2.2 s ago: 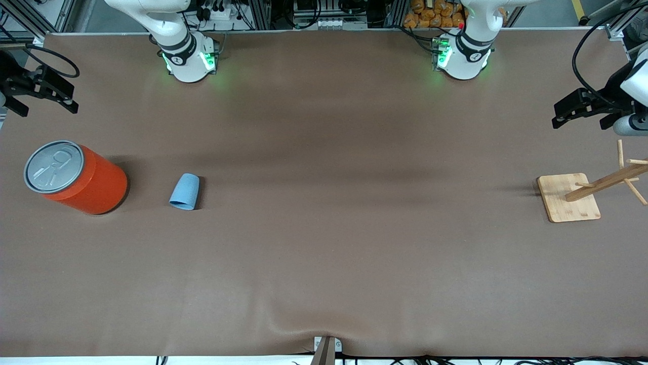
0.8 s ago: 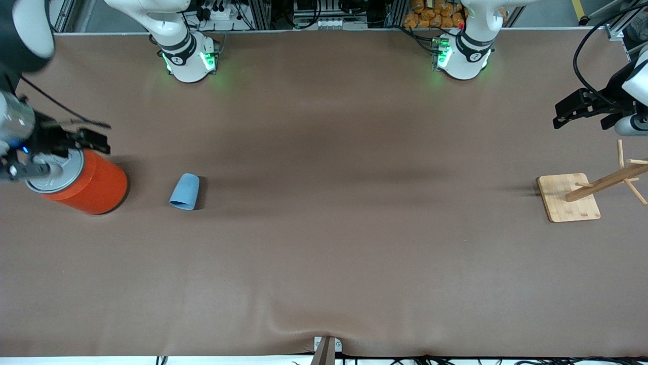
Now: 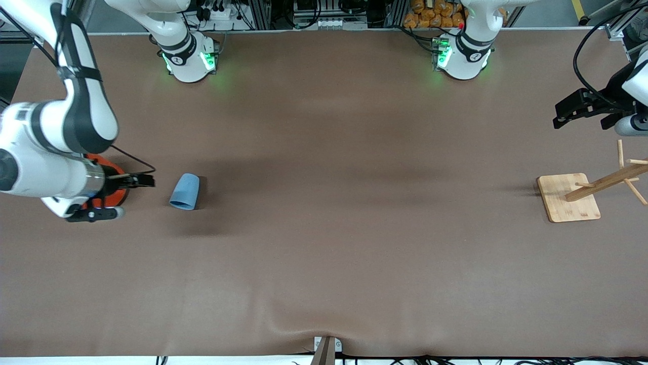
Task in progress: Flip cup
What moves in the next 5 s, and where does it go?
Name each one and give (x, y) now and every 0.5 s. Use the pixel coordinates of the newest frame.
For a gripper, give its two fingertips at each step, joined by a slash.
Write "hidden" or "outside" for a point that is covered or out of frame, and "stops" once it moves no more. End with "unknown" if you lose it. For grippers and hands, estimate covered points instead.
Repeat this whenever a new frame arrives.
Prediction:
blue cup: (185, 192) (185, 192) (186, 192) (188, 192) (206, 195) (252, 204) (300, 200) (333, 196) hidden (355, 163) (354, 162)
robot's left gripper: (556, 125)/(600, 126) (556, 125)/(600, 126) (556, 125)/(600, 126) (556, 125)/(600, 126) (556, 125)/(600, 126) (556, 125)/(600, 126) (556, 125)/(600, 126) (556, 129)/(599, 129) (541, 142)/(579, 143) (515, 160)/(545, 162) (495, 175)/(520, 176)
robot's right gripper: (121, 186)/(151, 183) (157, 192)/(182, 191) (172, 192)/(196, 194) (175, 195)/(194, 196) (172, 195)/(194, 194) (232, 202)/(254, 192) (285, 210)/(304, 195) (322, 193)/(338, 176) (337, 172)/(352, 158) (351, 167)/(361, 150) (354, 168)/(363, 152)

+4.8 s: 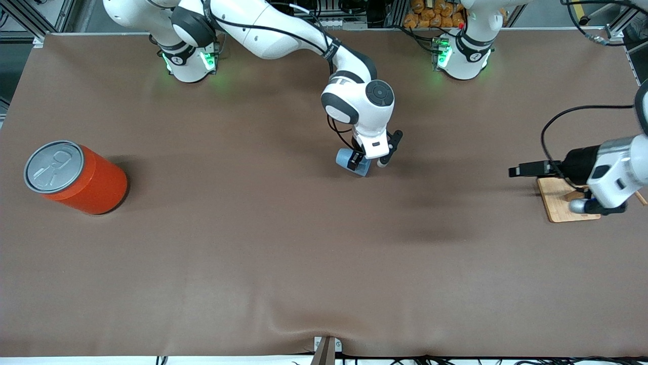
blue cup: (353, 161) (355, 162) (356, 164) (357, 163) (357, 160) (358, 158) (358, 157) (365, 153) hidden hidden hidden
robot's left gripper: (510, 173)/(536, 174) (464, 170)/(488, 171) (427, 167)/(448, 168) (397, 170)/(417, 170) (383, 177)/(402, 175) (354, 170)/(375, 167) (348, 166)/(369, 161) (356, 161)/(365, 159) (369, 168)/(371, 168) (427, 212)/(429, 212) (459, 240)/(461, 239)
robot's right gripper: (353, 168)/(362, 152) (354, 168)/(363, 152) (356, 169)/(365, 154) (356, 170)/(368, 150) (344, 161)/(358, 140) (281, 177)/(307, 156) (171, 202)/(209, 187) (92, 183)/(136, 179) (65, 161)/(105, 169) (47, 134)/(86, 142) (44, 122)/(84, 130)

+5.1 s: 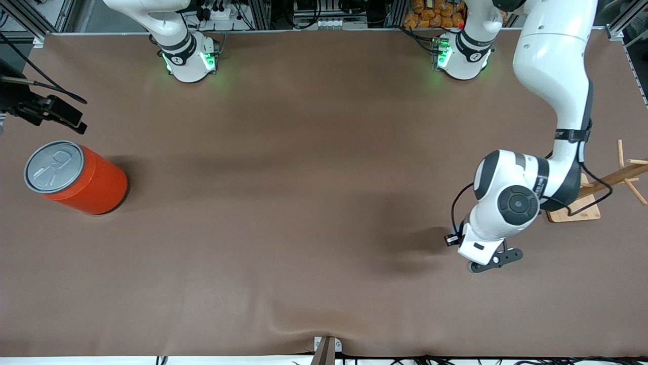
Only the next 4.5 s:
robot's left gripper: (457, 242)/(459, 241) (432, 241)/(436, 239) (432, 244)/(456, 234) (477, 229)/(511, 219) (518, 188)/(557, 184) (523, 143)/(566, 144) (549, 121)/(593, 125) (547, 115)/(591, 119) (546, 116)/(590, 118) (551, 119)/(595, 119)
robot's right gripper: (42, 122)/(82, 130) (34, 119)/(75, 127) (33, 118)/(75, 125) (25, 117)/(67, 125) stops

